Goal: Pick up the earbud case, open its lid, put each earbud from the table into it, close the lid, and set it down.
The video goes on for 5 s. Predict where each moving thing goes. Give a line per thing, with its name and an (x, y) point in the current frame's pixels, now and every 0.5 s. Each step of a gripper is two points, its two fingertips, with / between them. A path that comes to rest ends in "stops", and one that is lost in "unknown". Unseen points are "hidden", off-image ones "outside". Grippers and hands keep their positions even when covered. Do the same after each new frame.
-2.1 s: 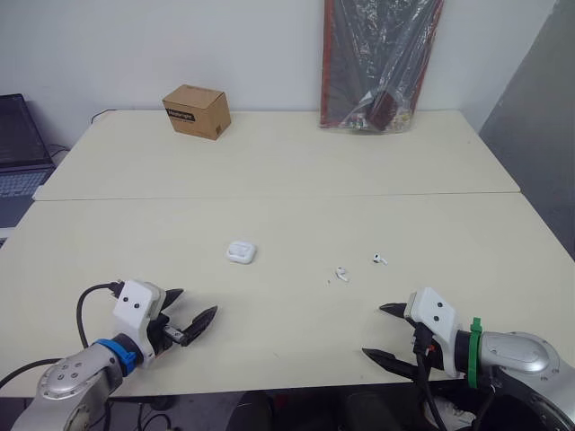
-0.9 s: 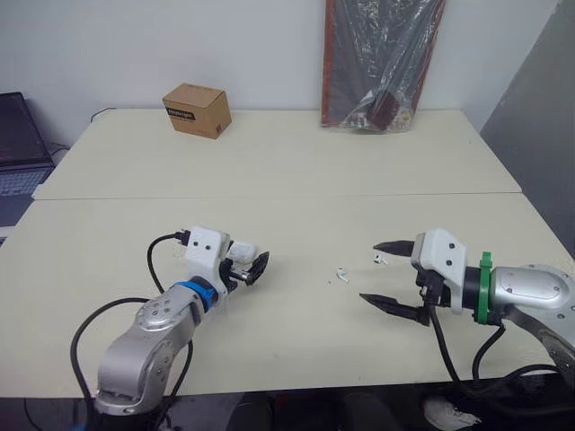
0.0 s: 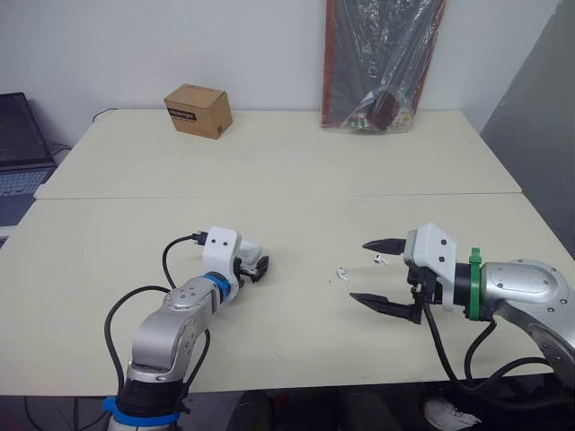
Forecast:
white earbud case: (247, 252) (247, 252) (252, 246) (266, 226) (290, 212) (304, 216) (308, 219) (313, 230) (318, 241) (314, 245) (304, 245)
left gripper: (236, 246)/(268, 256) (237, 247)/(261, 257) (242, 240)/(264, 252) (257, 217)/(277, 237) (284, 198)/(298, 231) (302, 198)/(311, 236) (299, 198)/(307, 236) (289, 202)/(296, 240) (278, 207)/(284, 244) (281, 217)/(284, 248) (292, 231)/(293, 252)
right gripper: (362, 246)/(349, 294) (361, 248)/(348, 295) (358, 240)/(343, 285) (344, 226)/(328, 254) (322, 219)/(308, 219) (307, 215)/(293, 212) (307, 221)/(292, 225) (314, 229)/(302, 239) (321, 236)/(311, 253) (319, 239)/(310, 258) (311, 240)/(302, 258)

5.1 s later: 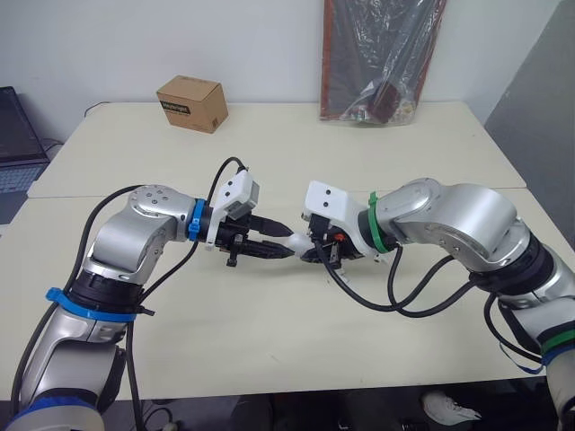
white earbud case: (302, 245) (300, 245) (299, 245) (297, 242) (295, 239) (293, 241) (290, 238) (282, 227) (279, 216) stops
left gripper: (294, 233)/(295, 253) (292, 234)/(296, 254) (290, 236)/(295, 252) (289, 235)/(293, 251) (287, 235)/(291, 249) (285, 236)/(288, 251) (283, 236)/(287, 250) (275, 228)/(279, 242) (271, 218)/(276, 231) stops
right gripper: (309, 241)/(300, 258) (307, 241)/(299, 258) (306, 241)/(298, 258) (308, 231)/(299, 255) (310, 221)/(300, 251) (310, 215)/(296, 242) (310, 209)/(295, 235) (340, 205)/(325, 231) (352, 251)/(333, 270) (348, 257)/(329, 275) (345, 263)/(330, 277)

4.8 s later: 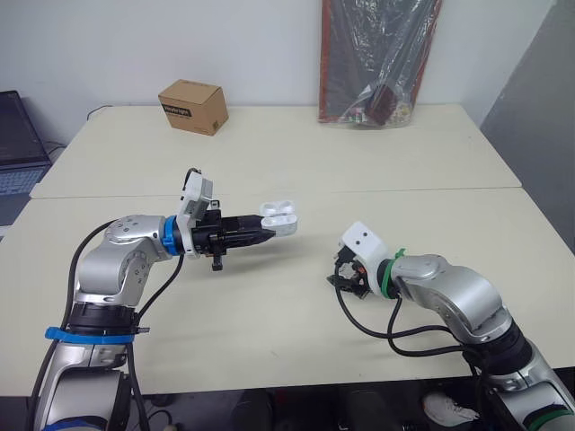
white earbud: (341, 274) hidden hidden hidden (397, 303) (396, 301) (393, 301) (392, 301) hidden (403, 308) (418, 321)
right gripper: (346, 260)/(327, 278) (343, 267)/(335, 276) (359, 278)/(355, 287) (381, 291)/(379, 301) (394, 295)/(397, 312) (391, 287)/(397, 313) (387, 286)/(388, 307) (388, 290)/(383, 303) (385, 292)/(382, 300) (396, 293)/(394, 299) (400, 295)/(398, 301)

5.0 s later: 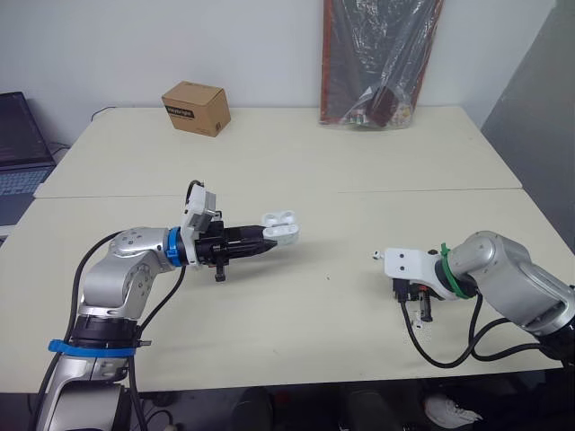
right gripper: (400, 295)/(398, 301) (412, 289)/(411, 295) (418, 298)/(416, 304) (423, 307)/(421, 313) (428, 314)/(426, 320) (436, 312)/(434, 318) (430, 305)/(429, 320) (418, 314)/(419, 335) (413, 321)/(414, 340) stops

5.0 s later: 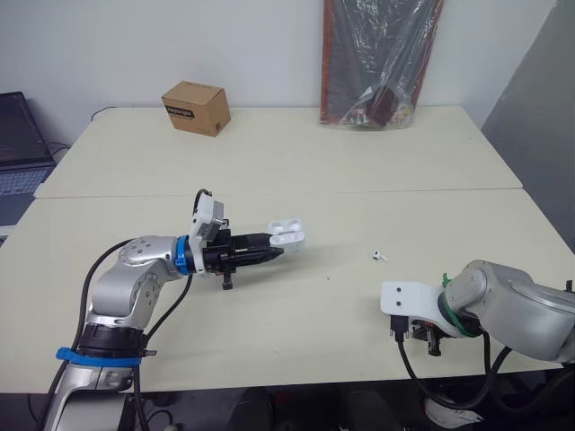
white earbud case: (287, 235) (287, 237) (283, 225) (291, 216) (299, 206) (300, 197) (297, 194) (295, 196) (298, 194) (301, 192) (304, 191)
white earbud: (418, 330) hidden (332, 256) (318, 227) (305, 198) (292, 186) (284, 185) (283, 184) (289, 187) stops
left gripper: (280, 237)/(285, 251) (279, 238)/(284, 251) (277, 226)/(281, 239) (285, 216)/(289, 229) (292, 206)/(298, 219) (293, 197)/(299, 210) (290, 194)/(296, 208) (289, 197)/(295, 211) (292, 196)/(298, 210) stops
right gripper: (414, 325)/(413, 336) (415, 326)/(414, 335) (332, 251)/(326, 261) (319, 221)/(313, 229) (306, 191)/(301, 197) (293, 181)/(287, 185) (284, 181)/(277, 186) (283, 180)/(276, 184) (290, 183)/(282, 189) (293, 184)/(285, 190) (296, 183)/(285, 189)

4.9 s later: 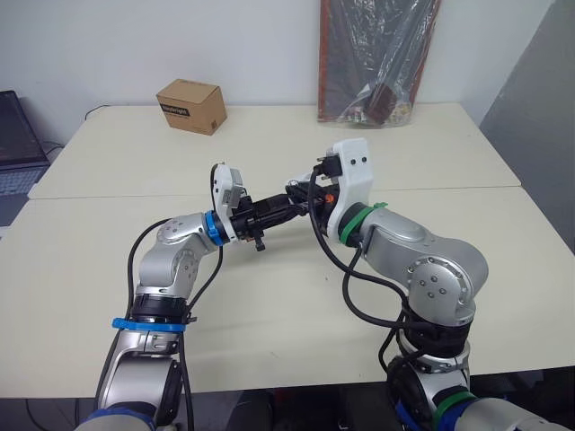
white earbud case: (304, 191) (305, 191) (306, 188) (304, 186) (304, 189) (303, 191) (302, 195) (292, 205) (287, 212) (290, 215) (291, 216)
white earbud: (293, 187) (296, 190) (297, 191) hidden hidden (297, 190) (296, 194) (284, 204) (280, 212) (282, 216) (283, 217)
left gripper: (296, 195)/(302, 208) (297, 193)/(302, 206) (297, 189)/(302, 202) (296, 187)/(302, 199) (296, 189)/(301, 202) (295, 191)/(300, 205) (293, 195)/(298, 209) (281, 205)/(287, 217) (277, 212)/(283, 225) (279, 215)/(285, 228) (280, 216)/(286, 230)
right gripper: (294, 183)/(286, 188) (304, 184)/(285, 193) (313, 178)/(286, 190) (316, 170)/(293, 181) (314, 175)/(298, 183) (313, 180)/(304, 185) (315, 179)/(310, 183) (343, 206)/(338, 210) (371, 236)/(360, 248) (381, 247)/(369, 261) (388, 253)/(379, 264)

